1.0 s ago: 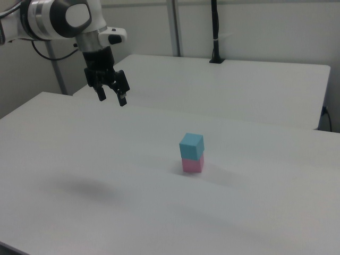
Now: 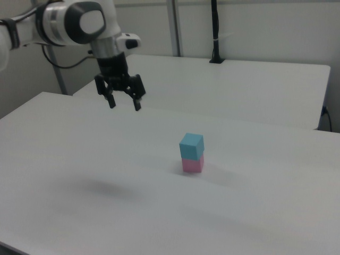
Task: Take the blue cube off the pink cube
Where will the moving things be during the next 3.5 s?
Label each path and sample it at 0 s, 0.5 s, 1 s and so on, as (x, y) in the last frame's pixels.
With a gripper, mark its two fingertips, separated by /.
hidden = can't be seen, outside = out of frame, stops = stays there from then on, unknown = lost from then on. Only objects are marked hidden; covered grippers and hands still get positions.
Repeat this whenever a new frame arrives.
blue cube: (192, 147) (192, 147) (192, 147) (192, 147) (179, 141) (165, 135) (155, 140) (148, 148)
gripper: (139, 109)/(116, 108) (184, 129)/(161, 126) (197, 138)/(175, 136) (201, 141)/(179, 139) (201, 141)/(187, 140) (181, 128)/(168, 127) (157, 139)/(145, 138) (147, 127)/(128, 125)

